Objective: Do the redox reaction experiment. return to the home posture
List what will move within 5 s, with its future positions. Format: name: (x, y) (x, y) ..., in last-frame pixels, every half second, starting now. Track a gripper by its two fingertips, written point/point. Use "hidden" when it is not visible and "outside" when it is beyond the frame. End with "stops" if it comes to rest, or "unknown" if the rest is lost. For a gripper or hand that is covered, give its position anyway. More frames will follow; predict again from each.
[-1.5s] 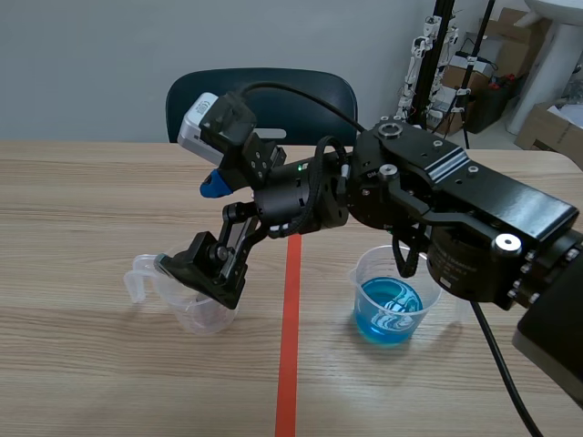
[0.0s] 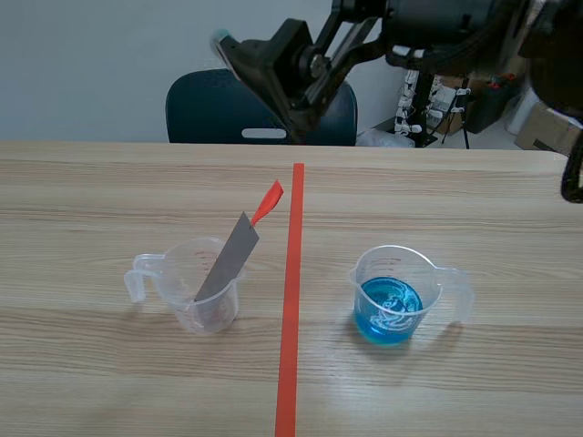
robot's left gripper: outside outside outside outside/(22, 231) (68, 165)/(98, 262) (74, 159)/(106, 252) (74, 159)/(106, 252) (74, 159)/(106, 252) (74, 159)/(106, 252) (84, 195)/(137, 283) (44, 212)/(104, 307)
robot's right gripper: (224, 30)/outside (351, 11)/outside (404, 112)/(503, 29) (463, 138)/(575, 52) (507, 106)/outside (496, 215)/outside (476, 241)/(566, 156) stops

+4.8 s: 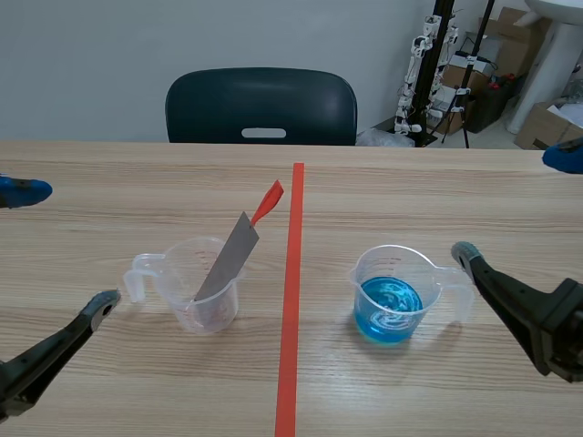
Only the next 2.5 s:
robot's left gripper: (47, 198)/(108, 291) (44, 214)/(103, 309) stops

